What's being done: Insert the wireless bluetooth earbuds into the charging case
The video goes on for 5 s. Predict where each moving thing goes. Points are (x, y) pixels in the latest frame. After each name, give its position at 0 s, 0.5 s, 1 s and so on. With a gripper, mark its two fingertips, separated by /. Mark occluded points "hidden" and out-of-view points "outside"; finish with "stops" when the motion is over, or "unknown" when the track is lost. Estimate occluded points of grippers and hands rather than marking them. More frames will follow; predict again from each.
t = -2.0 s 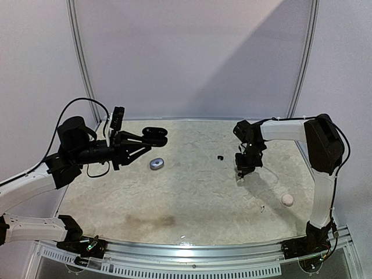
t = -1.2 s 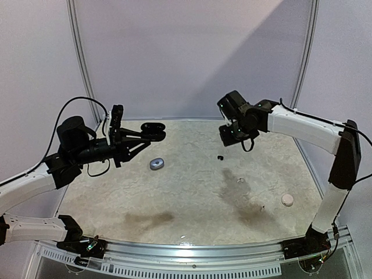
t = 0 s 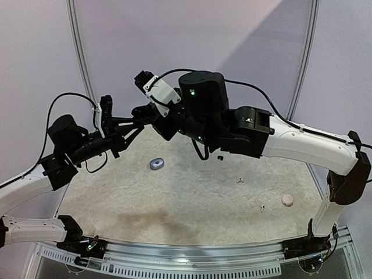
black charging case: (144, 115) (144, 115) (144, 114) (144, 114) (143, 114) (147, 119) (154, 132) (156, 139) (156, 140) (156, 139) (156, 135)
robot's left gripper: (140, 121)/(143, 125) (140, 120)/(142, 124) (140, 120)/(143, 124) (140, 119)/(143, 123) (139, 119)/(142, 123) (141, 121)/(144, 126) (151, 138)/(151, 144) (151, 143)/(151, 150) stops
robot's right gripper: (151, 105)/(151, 105) (152, 108)/(152, 108) (153, 106)/(153, 106) (150, 110)/(151, 110) (151, 115)/(155, 111) (161, 109)/(171, 99) (161, 130)/(177, 106) (156, 142)/(167, 121) (157, 139)/(166, 123) (157, 142)/(167, 124) (156, 137)/(166, 118)

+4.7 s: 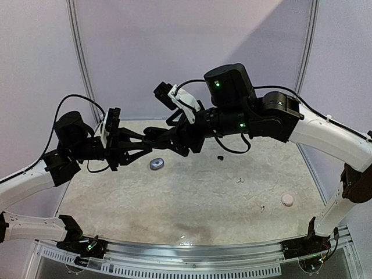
black charging case: (156, 138) (156, 134) (153, 131) (149, 130) (146, 129) stops
black earbud: hidden (162, 131) (159, 131) (155, 130) stops
black earbud: (220, 158) (220, 158) (220, 158) (220, 158) (220, 158) (220, 158) (220, 158) (218, 160) (216, 162) (215, 164) (208, 127)
robot's left gripper: (152, 142)/(151, 148) (152, 140)/(151, 146) (147, 134)/(149, 138) (144, 134)/(146, 138) stops
robot's right gripper: (156, 142)/(167, 124) (156, 136)/(167, 116) (214, 80)/(229, 81) (227, 132)/(239, 135) (223, 153)/(229, 154) (222, 155)/(225, 156) (220, 157)/(223, 157) (218, 160)/(222, 160) (216, 164)/(219, 164) (216, 164)/(218, 165) (212, 125)/(214, 125)

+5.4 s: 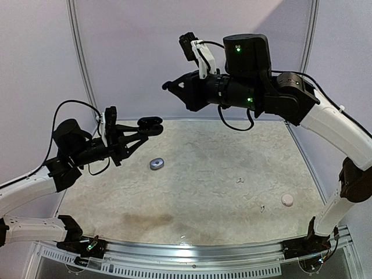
black charging case: (150, 126) (149, 124) (148, 123) (149, 124) (149, 125) (151, 129) (152, 130) (152, 130) (152, 130) (153, 132) (153, 134)
black earbud: (166, 86) hidden hidden hidden hidden hidden hidden (146, 129) (146, 129) hidden hidden
robot's left gripper: (145, 130)/(147, 136) (144, 127)/(146, 132) (143, 127)/(145, 132) (143, 128)/(146, 133) (144, 130)/(146, 135) (145, 133)/(147, 137) (147, 136)/(148, 140) (147, 134)/(148, 139) (147, 135)/(148, 139) (147, 136)/(148, 141) (148, 139)/(149, 143)
robot's right gripper: (170, 87)/(172, 86) (139, 112)/(142, 110) (145, 120)/(147, 118) (143, 122)/(145, 120) (143, 127)/(149, 122) (143, 131)/(151, 124) (141, 137)/(151, 125) (140, 121)/(150, 111) (144, 116)/(149, 111) (143, 124)/(144, 123) (144, 130)/(145, 129)

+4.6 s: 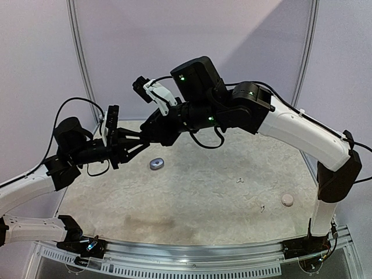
black charging case: (153, 133) (153, 134) (155, 141) (155, 145) (148, 154) (140, 167) (135, 175) stops
pink charging case: (287, 200) (287, 200) (287, 200) (287, 200) (287, 200) (287, 200) (287, 200) (286, 199) (285, 197) (277, 172) (239, 127)
robot's left gripper: (148, 137)/(149, 142) (148, 139)/(149, 144) (149, 144)/(150, 151) (148, 144)/(149, 150) (141, 142)/(143, 144) (128, 167)/(131, 165) (128, 179)/(135, 173) (113, 182)/(130, 173) (113, 181)/(129, 171) (121, 151)/(135, 142) (148, 126)/(156, 131)
robot's right gripper: (143, 128)/(144, 128) (143, 127)/(144, 126) (150, 107)/(151, 106) (152, 136)/(153, 135) (222, 125)/(232, 124) (279, 176)/(301, 181) (280, 190)/(300, 199) (277, 194)/(294, 201) (280, 194)/(290, 198) (273, 166)/(283, 171) (236, 111)/(247, 117)

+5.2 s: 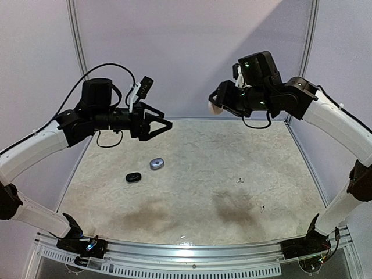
pink charging case: (216, 106) (192, 100) (179, 97) (173, 105) (166, 107) (163, 107) (165, 112) stops
robot's left gripper: (164, 116)/(171, 126) (178, 105)/(185, 109) (179, 103)/(182, 105) (173, 112)/(175, 114) (170, 113)/(169, 117) (169, 113)/(167, 117) (169, 115)/(163, 126) (164, 118)/(161, 128) (163, 117)/(161, 127) (167, 117)/(166, 126) (166, 114)/(165, 119)
robot's right gripper: (210, 99)/(221, 104) (173, 92)/(186, 96) (171, 90)/(183, 94) (167, 102)/(192, 100) (172, 100)/(184, 91) (164, 112)/(168, 108) (166, 115)/(169, 112) (170, 119)/(172, 114) (170, 116)/(172, 110) stops

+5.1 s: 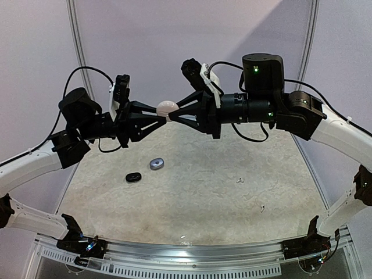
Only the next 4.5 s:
pink charging case: (167, 111) (169, 117) (170, 126) (170, 131) (170, 135) (167, 135) stops
robot's left gripper: (166, 114)/(165, 119) (167, 121)/(166, 128) (166, 127)/(166, 135) (167, 133)/(166, 140) (167, 139)/(167, 144) (162, 140)/(163, 145) stops
robot's right gripper: (170, 116)/(172, 110) (170, 122)/(176, 108) (170, 127)/(176, 114) (170, 122)/(178, 108) (175, 103)/(188, 94) (256, 161)/(270, 163) (260, 196)/(269, 197) (259, 204)/(265, 205) stops

